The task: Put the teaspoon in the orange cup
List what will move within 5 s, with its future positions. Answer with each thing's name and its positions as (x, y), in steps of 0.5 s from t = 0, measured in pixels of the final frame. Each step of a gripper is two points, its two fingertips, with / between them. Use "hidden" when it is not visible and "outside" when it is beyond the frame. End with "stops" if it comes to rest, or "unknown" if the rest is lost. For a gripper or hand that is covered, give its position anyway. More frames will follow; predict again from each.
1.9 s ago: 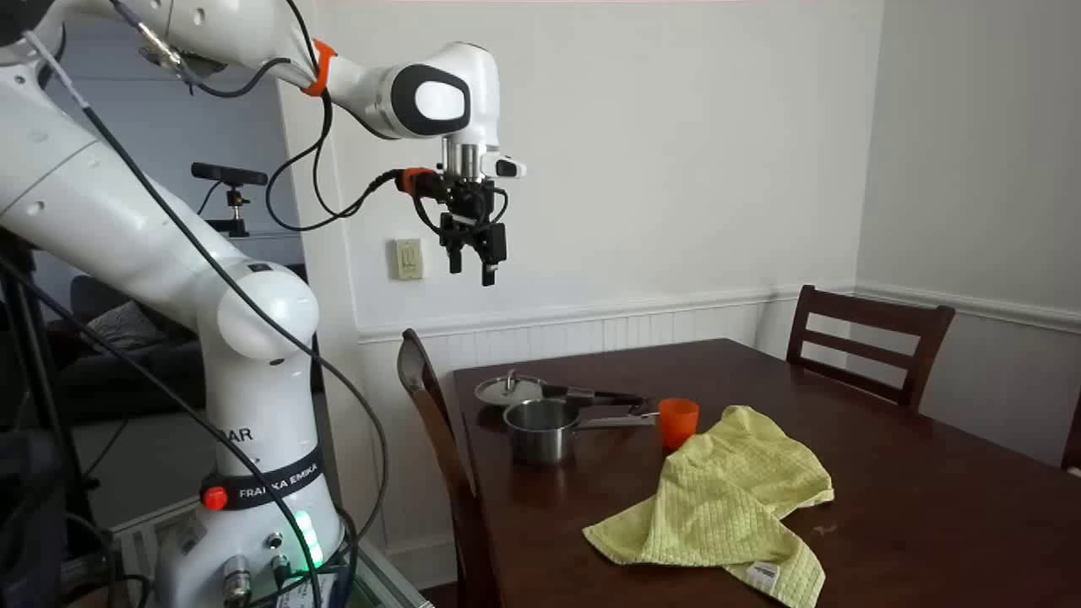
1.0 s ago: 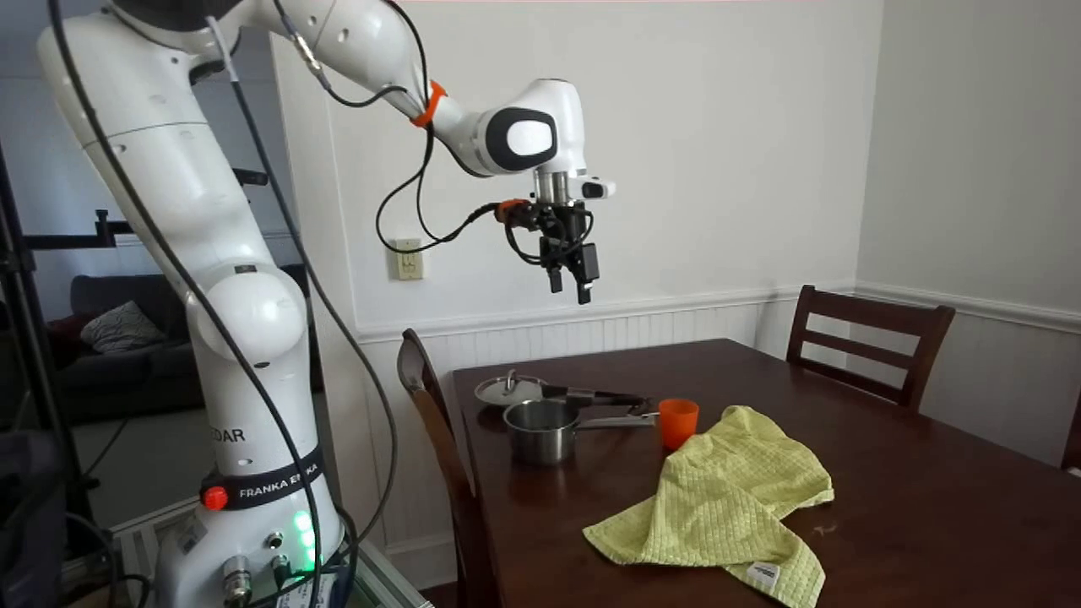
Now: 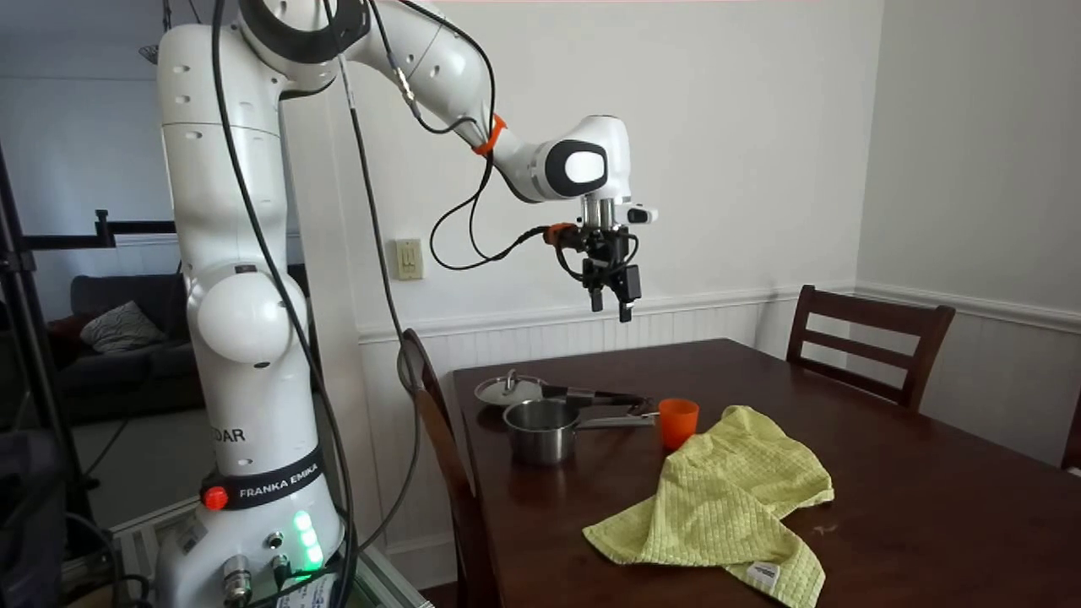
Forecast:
gripper: (626, 321)/(600, 312) (650, 337)/(625, 326) (663, 357)/(636, 346) (673, 355)/(647, 344) (678, 375)/(657, 364) (662, 388)/(654, 383) (652, 402)/(644, 397) (664, 400)/(656, 394) (664, 397)/(655, 391) (655, 410)/(646, 404) (665, 420)/(655, 413)

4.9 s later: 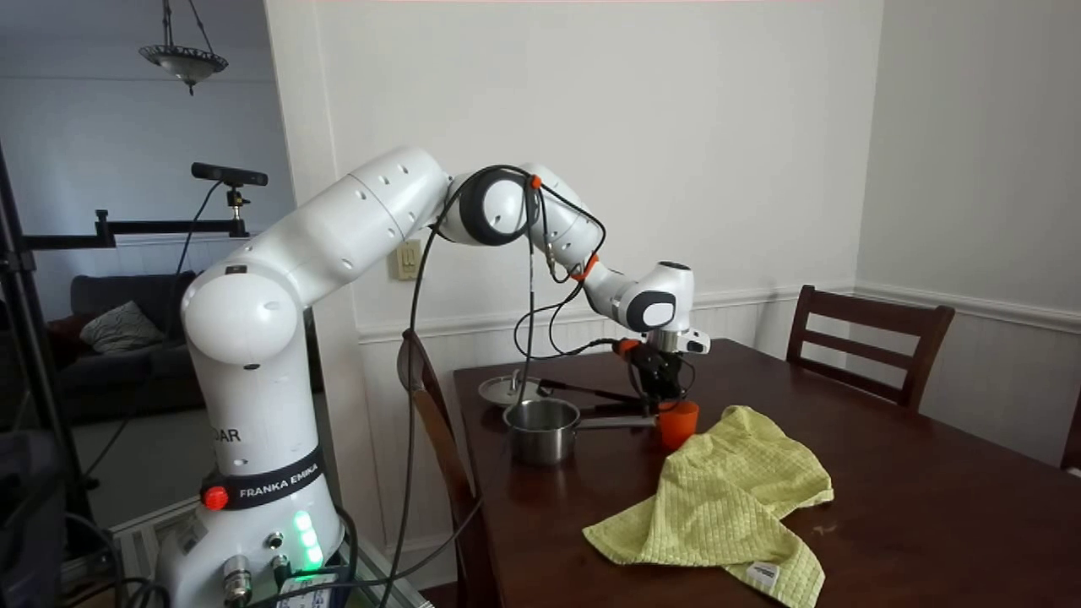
metal teaspoon: (652, 414) (652, 414) (652, 414) (652, 414) (652, 414) (652, 414) (652, 414) (652, 414) (673, 384) (682, 338) (681, 340)
gripper: (663, 420)/(654, 413) (664, 413)/(654, 406) (657, 410)/(646, 404) (656, 413)/(646, 407) (655, 414)/(645, 408) (657, 419)/(646, 413) (660, 416)/(653, 413) (657, 414)/(654, 413) (679, 388)/(676, 387) (687, 335)/(684, 335) (691, 334)/(689, 333)

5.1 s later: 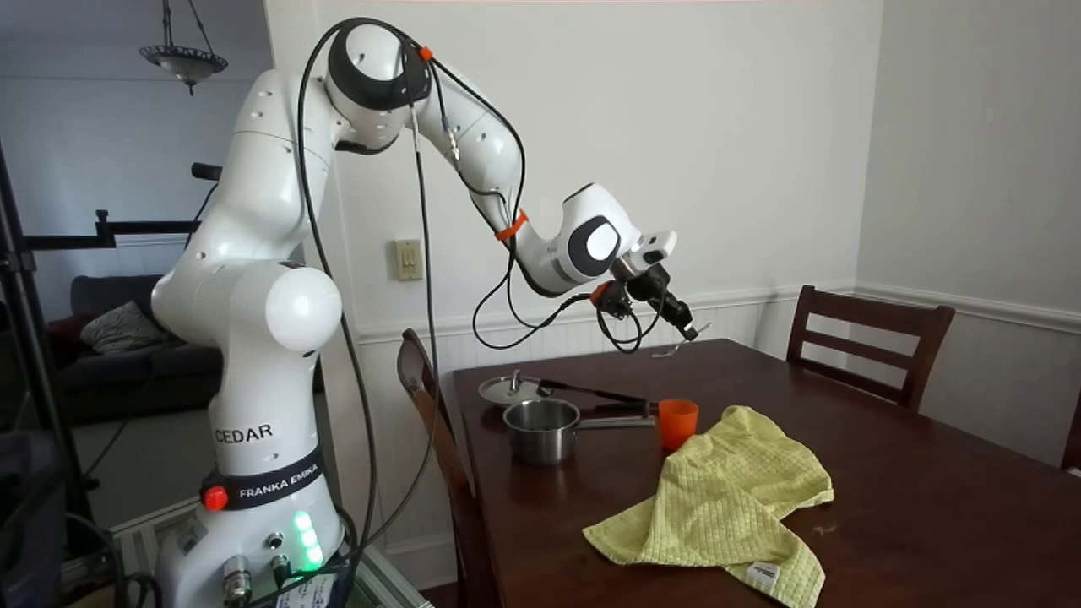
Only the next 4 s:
metal teaspoon: (681, 341) (678, 355) (685, 358) (694, 362) (695, 375) (696, 388) (696, 387) (689, 398) (684, 414)
gripper: (693, 337)/(691, 336) (687, 349)/(685, 348) (694, 347)/(693, 346) (703, 357)/(702, 356) (701, 375)/(700, 374) (704, 379)/(704, 379) (707, 375)/(706, 375) (697, 387)/(696, 387) (700, 381)/(698, 382)

